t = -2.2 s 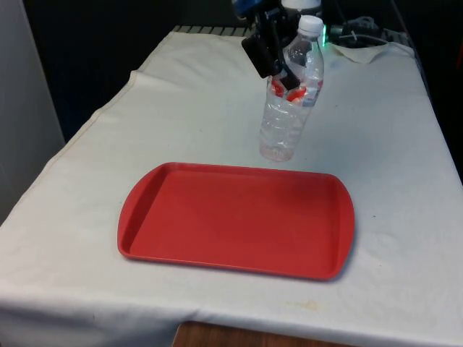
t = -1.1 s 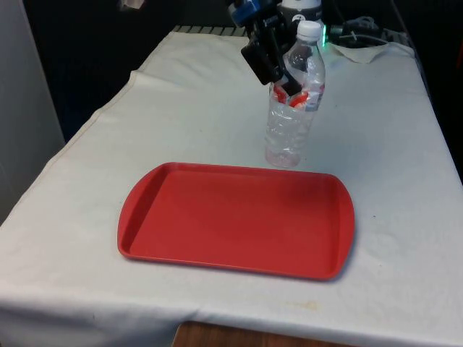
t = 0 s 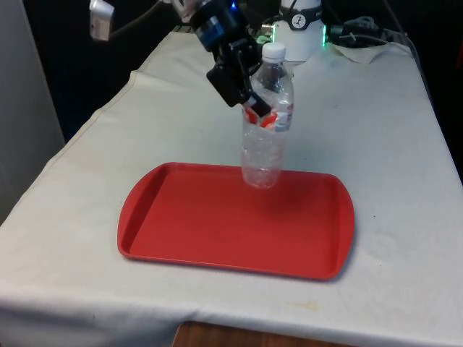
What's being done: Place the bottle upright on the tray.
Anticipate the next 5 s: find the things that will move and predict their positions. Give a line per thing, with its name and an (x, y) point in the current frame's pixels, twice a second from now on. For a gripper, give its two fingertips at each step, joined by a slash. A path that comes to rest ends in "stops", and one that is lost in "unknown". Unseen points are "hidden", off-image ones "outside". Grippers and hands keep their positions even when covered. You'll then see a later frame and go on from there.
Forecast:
clear plastic bottle with white cap: (267, 119) (248, 127) (242, 136) (237, 145) (233, 150) (230, 154) (228, 157) (230, 158) (231, 158) stops
black two-finger gripper: (266, 112)/(281, 91) (246, 119)/(266, 100) (238, 130)/(259, 110) (233, 139)/(254, 119) (229, 144)/(250, 123) (226, 148)/(246, 128) (224, 151)/(243, 131) (225, 152)/(244, 132) (226, 153)/(245, 132) stops

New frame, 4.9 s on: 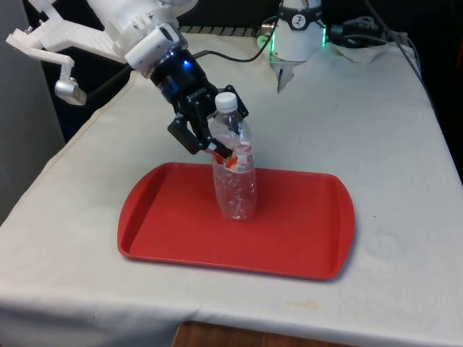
black two-finger gripper: (229, 155)/(247, 135) (215, 160)/(250, 131) (213, 161)/(252, 130) (211, 159)/(251, 128) (203, 156)/(242, 125) (191, 152)/(229, 123) (182, 140)/(220, 112) (178, 119)/(218, 93) (177, 103)/(218, 78) (183, 92)/(222, 68) (187, 93)/(225, 70)

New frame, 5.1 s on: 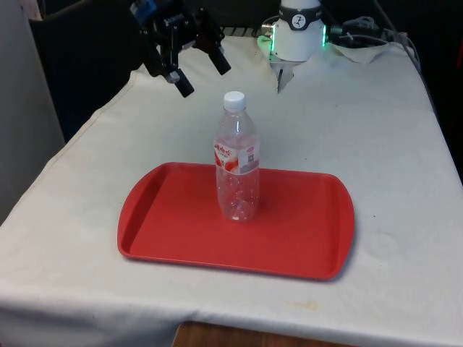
black two-finger gripper: (188, 93)/(226, 71) (186, 88)/(222, 68) (184, 85)/(219, 65) (185, 80)/(218, 61) (184, 65)/(215, 48) (181, 48)/(210, 35) (179, 32)/(205, 22) (176, 32)/(198, 25) (179, 31)/(195, 24) (181, 27)/(194, 20) (184, 24)/(193, 17)

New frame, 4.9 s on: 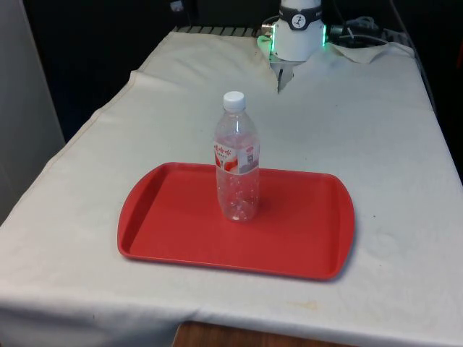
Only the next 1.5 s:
black two-finger gripper: (183, 25)/(193, 17) (186, 20)/(194, 13) (191, 16)/(197, 9) (204, 12)/(207, 5)

